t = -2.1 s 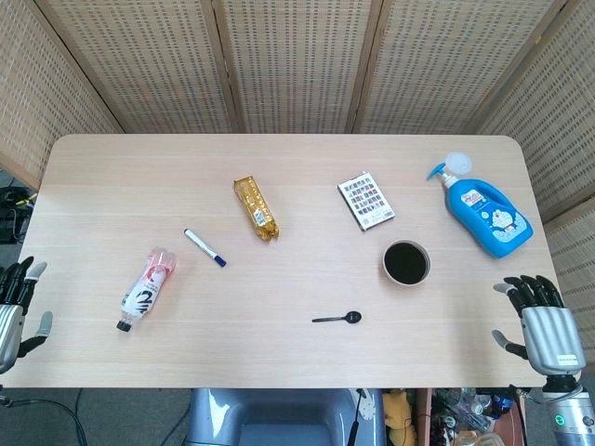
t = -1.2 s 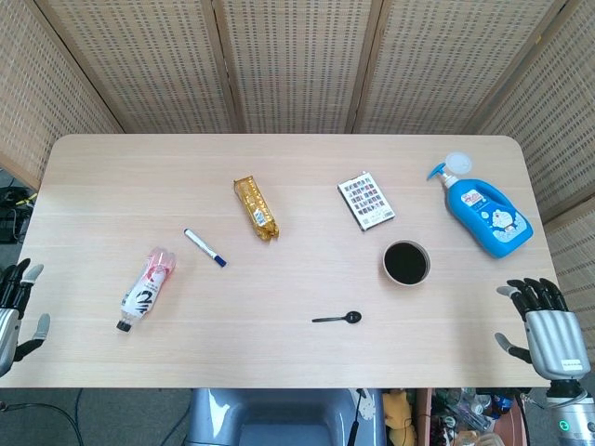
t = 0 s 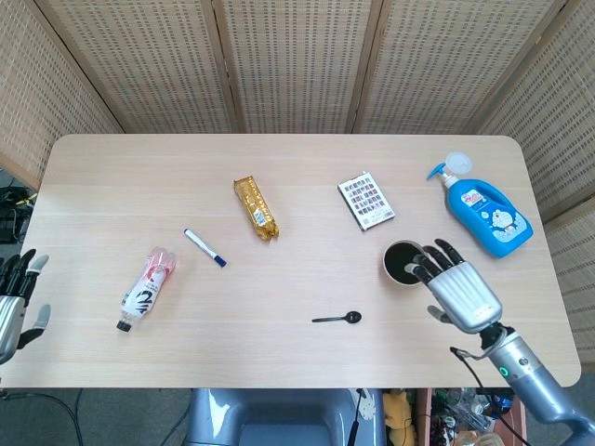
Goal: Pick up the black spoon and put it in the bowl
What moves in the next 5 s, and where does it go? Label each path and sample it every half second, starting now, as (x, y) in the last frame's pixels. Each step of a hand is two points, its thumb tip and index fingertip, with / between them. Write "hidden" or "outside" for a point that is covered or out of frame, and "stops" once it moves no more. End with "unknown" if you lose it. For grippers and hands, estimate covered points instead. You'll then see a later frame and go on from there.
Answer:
left robot hand: (47, 306)/(47, 256) (50, 289)/(54, 241) (57, 281)/(61, 233) (62, 274)/(67, 227) (62, 275)/(68, 228) (58, 278)/(64, 230) (57, 281)/(63, 234) (56, 284)/(62, 236) stops
right robot hand: (429, 308)/(406, 269) (388, 304)/(372, 284) (362, 309)/(350, 293) (345, 316)/(335, 300) (338, 317)/(329, 302) (331, 319)/(322, 306) (328, 320)/(319, 309) (325, 322)/(318, 312) (324, 322)/(319, 314) stops

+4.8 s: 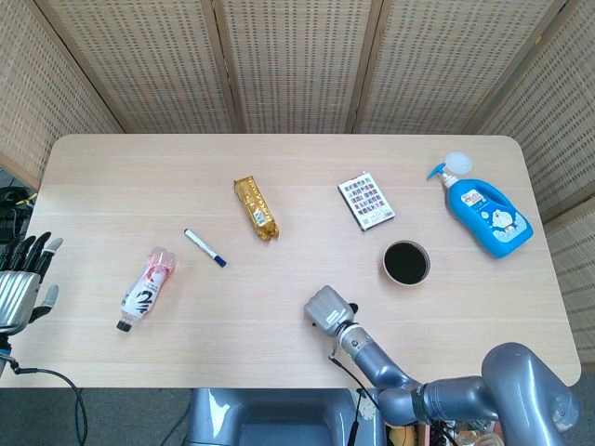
black spoon: (337, 315) (335, 312) (335, 313) (335, 313) (335, 307) (338, 293) (363, 272) (387, 268) (397, 267) (403, 266) (406, 266)
right robot hand: (323, 324)/(319, 318) (325, 326)/(321, 320) (328, 328)/(323, 322) (330, 327)/(324, 322) (329, 320)/(323, 314) (332, 302)/(326, 296) (353, 279)/(349, 273) (377, 272)/(373, 267) (387, 272)/(383, 266) (394, 269)/(390, 264) (397, 269)/(394, 263)

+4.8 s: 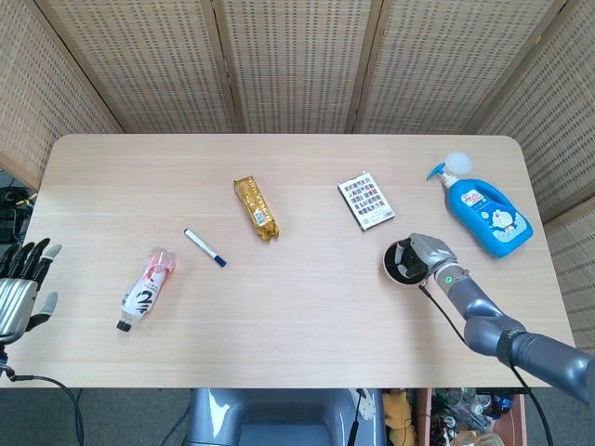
black spoon: (408, 266) (400, 267) (403, 264) (397, 266) stops
left robot hand: (55, 293)/(60, 245) (54, 294)/(60, 246) (51, 295)/(57, 247) (54, 296)/(58, 248) (54, 296)/(59, 248) (53, 296)/(58, 249) (51, 297)/(56, 250) (50, 297)/(54, 249) (49, 301)/(50, 253) (52, 311)/(51, 262) (55, 321)/(54, 273)
right robot hand: (401, 268)/(397, 261) (391, 271)/(388, 265) (395, 265)/(392, 259) (388, 269)/(385, 264) (388, 271)/(385, 265) (390, 272)/(386, 265) (390, 273)/(386, 262) (393, 263)/(394, 245) (419, 259)/(422, 236) (444, 279)/(447, 247) (462, 308)/(466, 265)

